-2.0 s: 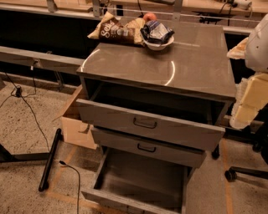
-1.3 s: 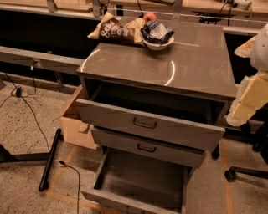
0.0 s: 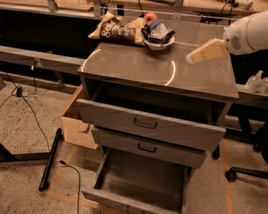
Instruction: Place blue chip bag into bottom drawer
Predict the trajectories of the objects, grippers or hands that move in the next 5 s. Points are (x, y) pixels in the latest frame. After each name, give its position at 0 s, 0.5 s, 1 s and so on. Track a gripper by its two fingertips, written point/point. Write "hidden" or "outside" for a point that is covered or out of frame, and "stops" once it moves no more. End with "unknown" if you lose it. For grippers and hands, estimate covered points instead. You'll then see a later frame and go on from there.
blue chip bag: (157, 33) (157, 33) (157, 33) (157, 33) (157, 33) (156, 32) (156, 31) (156, 29) (154, 25) (155, 23) (155, 22)
robot gripper: (188, 59)/(225, 29) (185, 55)/(221, 27) (175, 52)/(211, 24) (161, 49)/(196, 20) (147, 47)/(181, 17) (146, 45)/(173, 20) (146, 42)/(164, 24) (149, 35)/(156, 26) (155, 25)/(159, 20) (160, 24)/(164, 20) (165, 24)/(168, 19)

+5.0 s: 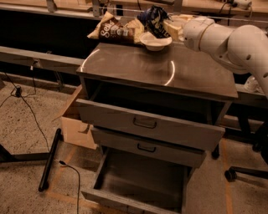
blue chip bag: (155, 22) (156, 35) (156, 48) (157, 60) (157, 85) (158, 113) (158, 123) (150, 136) (141, 149) (140, 155) (138, 158)
robot gripper: (165, 24)/(168, 19) (167, 36)/(171, 31) (170, 48)/(173, 42) (171, 60)/(174, 53) (172, 84)/(175, 77) (172, 112)/(175, 106) (172, 122)/(175, 116) (163, 136)/(167, 130) (154, 150)/(157, 145) (151, 158)/(154, 152) (149, 160)/(151, 155)

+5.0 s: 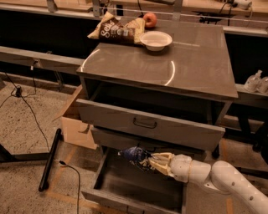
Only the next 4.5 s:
blue chip bag: (138, 158) (136, 165) (134, 172) (133, 178) (132, 183) (132, 183) (131, 184) (134, 186) (136, 188) (138, 189)
robot gripper: (149, 160)/(151, 155) (146, 168)/(148, 163) (144, 175)/(146, 171) (142, 181)/(144, 177) (140, 185)/(142, 180) (139, 185)/(142, 181) (138, 186)/(141, 181) (140, 183)/(143, 179) (142, 181)/(145, 177) (144, 179)/(146, 176)

